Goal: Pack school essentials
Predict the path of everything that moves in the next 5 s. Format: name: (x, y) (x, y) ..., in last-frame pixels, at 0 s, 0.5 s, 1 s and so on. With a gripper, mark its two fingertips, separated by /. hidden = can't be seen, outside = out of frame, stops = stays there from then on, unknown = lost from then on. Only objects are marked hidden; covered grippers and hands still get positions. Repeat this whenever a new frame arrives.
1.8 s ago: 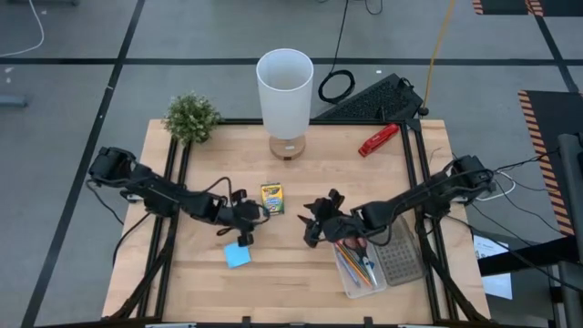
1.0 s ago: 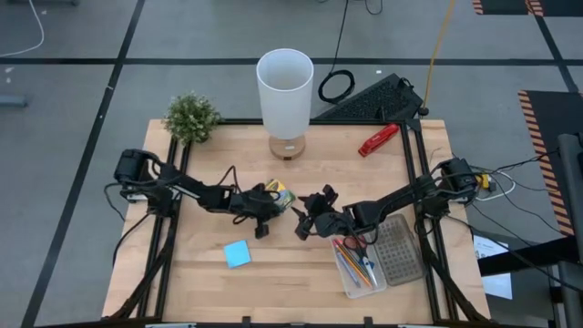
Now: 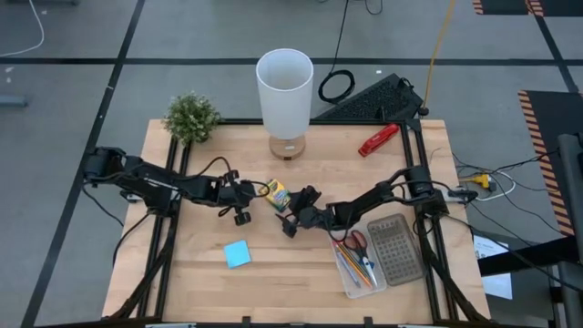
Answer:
yellow crayon box: (278, 195) (278, 195) (279, 195) (281, 195) (281, 195) (279, 195) (277, 194) (279, 195) (279, 195) (278, 197) (285, 210)
robot's left gripper: (251, 196)/(252, 199) (252, 195)/(253, 197) (258, 201)/(258, 203) (269, 208)/(270, 211) (275, 206)/(275, 208) (271, 212)/(271, 214) (255, 188)/(256, 191) (261, 193)/(261, 195) (262, 195)/(262, 197) (255, 194)/(256, 197) (248, 191)/(249, 193)
robot's right gripper: (276, 212)/(288, 193) (278, 208)/(291, 189) (280, 204)/(292, 187) (281, 206)/(293, 189) (280, 208)/(292, 191) (280, 206)/(291, 191) (280, 206)/(291, 191) (280, 205)/(290, 190) (279, 204)/(289, 189) (279, 203)/(288, 189) (286, 221)/(292, 203)

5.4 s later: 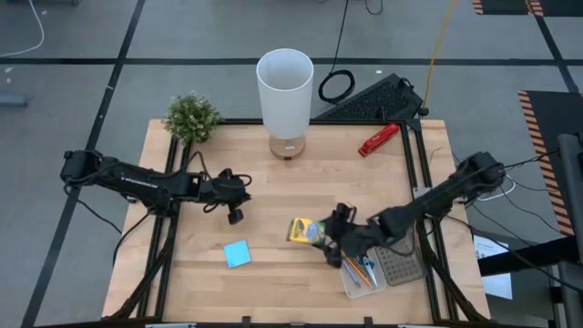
yellow crayon box: (307, 231) (338, 255) (355, 245) stops
robot's right gripper: (311, 244)/(316, 224) (345, 268)/(347, 246) (368, 252)/(365, 231) (366, 248)/(359, 228) (363, 251)/(356, 231) (362, 253)/(354, 231) (366, 252)/(357, 230) (365, 250)/(360, 228) (364, 251)/(359, 228) (369, 254)/(363, 231) (375, 247)/(374, 235)

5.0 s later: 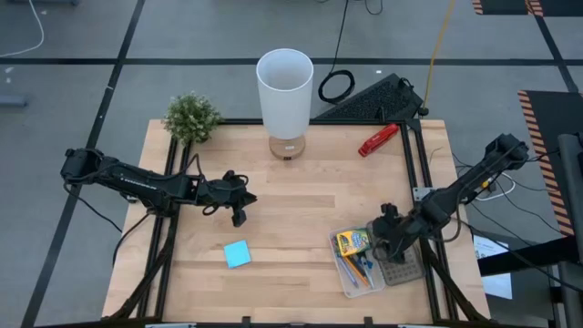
blue sticky note pad: (237, 254) (237, 254) (237, 254) (237, 254) (237, 254) (240, 254) (248, 252) (253, 251) (256, 250) stops
robot's left gripper: (257, 198)/(257, 200) (258, 197)/(259, 200) (258, 197)/(259, 200) (253, 225)/(253, 227) (235, 253)/(235, 255) (229, 257)/(229, 259) (245, 252)/(245, 254) (240, 245)/(241, 247) stops
robot's right gripper: (375, 247)/(374, 235) (368, 246)/(367, 245) (365, 243)/(365, 243) (357, 230)/(357, 230) (332, 235)/(332, 235) (287, 247)/(287, 247) (274, 257)/(269, 251) (270, 260)/(264, 252) (275, 260)/(268, 252) (272, 253)/(266, 247) (269, 254)/(267, 252)

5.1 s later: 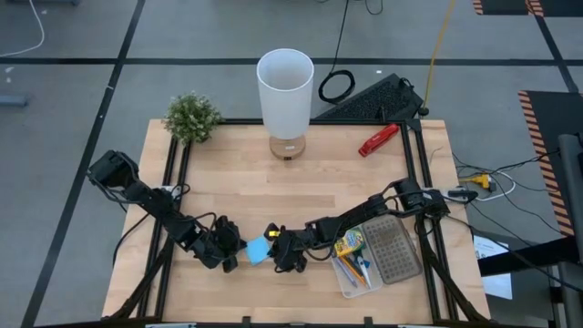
blue sticky note pad: (258, 250) (261, 251) (278, 259) (318, 273) (340, 268) (358, 263) stops
robot's left gripper: (244, 243)/(245, 246) (246, 245)/(246, 247) (251, 246)/(251, 249) (252, 249)/(253, 251) (255, 251)/(255, 254) (259, 245)/(259, 248) (261, 240)/(262, 243) (271, 227)/(271, 230) (268, 203)/(268, 206) (269, 189)/(269, 192) (269, 194)/(270, 197)
robot's right gripper: (269, 254)/(267, 252) (269, 255)/(268, 255) (280, 263)/(279, 263) (330, 286)/(330, 285) (355, 277)/(355, 276) (364, 272)/(364, 270) (365, 277)/(364, 269) (358, 254)/(357, 250) (353, 211)/(353, 211) (358, 210)/(358, 210) (359, 211)/(359, 211)

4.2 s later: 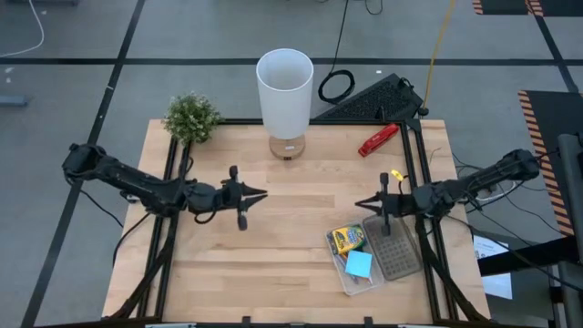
robot's left gripper: (268, 194)/(268, 197) (270, 191)/(270, 194) (269, 197)/(269, 200) (268, 197)/(268, 200) (260, 194)/(260, 197) (256, 194)/(257, 196) (243, 193)/(243, 195) (237, 193)/(237, 194) (233, 203)/(233, 203) (231, 206)/(231, 206) (229, 195)/(229, 195)
robot's right gripper: (355, 203)/(355, 203) (358, 210)/(358, 210) (359, 211)/(359, 211) (361, 208)/(361, 208) (366, 196)/(366, 196) (367, 190)/(367, 190) stops

